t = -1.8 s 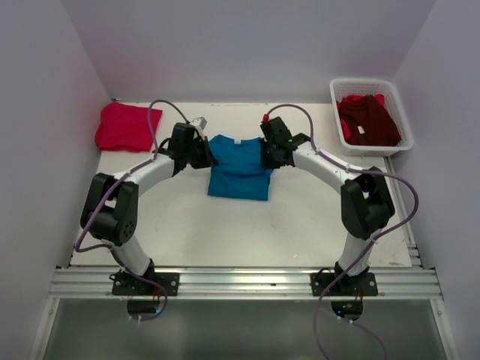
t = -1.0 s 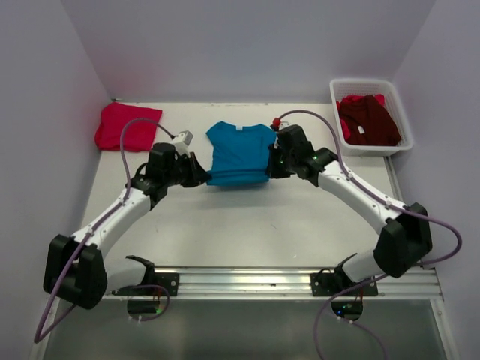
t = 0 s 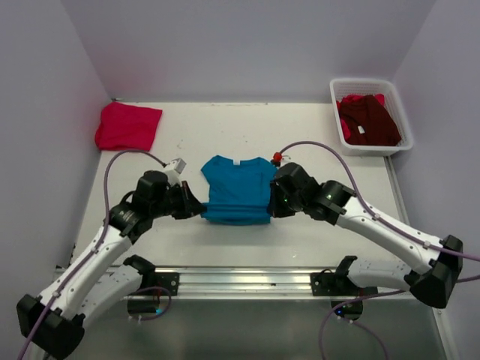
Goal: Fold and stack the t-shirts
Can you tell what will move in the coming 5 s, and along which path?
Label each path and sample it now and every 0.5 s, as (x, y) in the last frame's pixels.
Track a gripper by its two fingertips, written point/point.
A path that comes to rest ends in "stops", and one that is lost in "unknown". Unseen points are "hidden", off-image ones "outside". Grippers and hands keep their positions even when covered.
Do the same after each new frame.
teal t-shirt: (238, 190) (242, 185) (245, 182) (245, 182) (245, 181) (245, 181) (246, 181) (247, 180) (248, 181) (250, 182) (253, 185)
robot's left gripper: (206, 208)/(206, 208) (212, 139)/(229, 133) (204, 128)/(223, 123) (218, 159)/(235, 157) (222, 158)/(236, 157) (214, 156)/(228, 155) (202, 177)/(218, 176) (207, 180)/(222, 178) (217, 160)/(232, 159) (240, 168)/(254, 170) (246, 183)/(248, 183)
robot's right gripper: (269, 209)/(269, 209) (266, 144)/(290, 146) (270, 146)/(296, 148) (272, 170)/(290, 171) (278, 175)/(287, 175) (280, 176)/(280, 176) (248, 175)/(248, 175) (256, 179)/(256, 179) stops

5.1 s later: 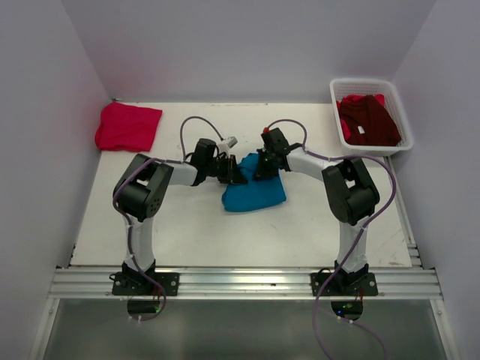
teal t-shirt: (253, 185) (242, 178) (214, 146) (168, 108) (138, 112) (126, 102) (128, 121) (129, 129) (128, 116) (130, 109) (135, 124)
robot's left gripper: (247, 183)/(247, 183) (238, 180)/(239, 180) (211, 136)/(213, 136) (159, 97)/(160, 96) (127, 101)/(128, 100) (114, 93)/(114, 91) (110, 108)/(110, 106) (126, 131)/(126, 130) (119, 96)/(120, 95) (125, 106)/(126, 105) (133, 128)/(133, 126)
robot's right gripper: (256, 179)/(256, 179) (250, 181)/(263, 181) (265, 196)/(279, 193) (272, 211)/(286, 208) (274, 215)/(288, 214) (270, 218)/(285, 217) (268, 219)/(283, 217) stops

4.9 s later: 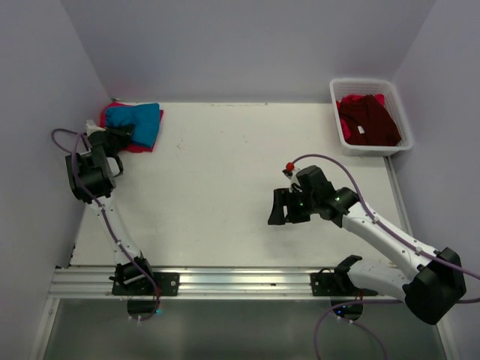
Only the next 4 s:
robot's left gripper: (133, 127)/(133, 126) (121, 129)/(124, 117) (92, 108)/(96, 91) (124, 100)/(124, 100) (129, 129)/(129, 129) (131, 123)/(131, 123) (132, 71)/(138, 67) (204, 138)/(223, 145) (221, 175)/(238, 189)
robot's right gripper: (269, 222)/(283, 220) (270, 225)/(285, 223) (269, 224)/(284, 223) (278, 224)/(278, 224) (279, 226)/(279, 226) (279, 225)/(279, 225) (286, 216)/(287, 216) (282, 184)/(309, 182) (272, 172)/(296, 163)

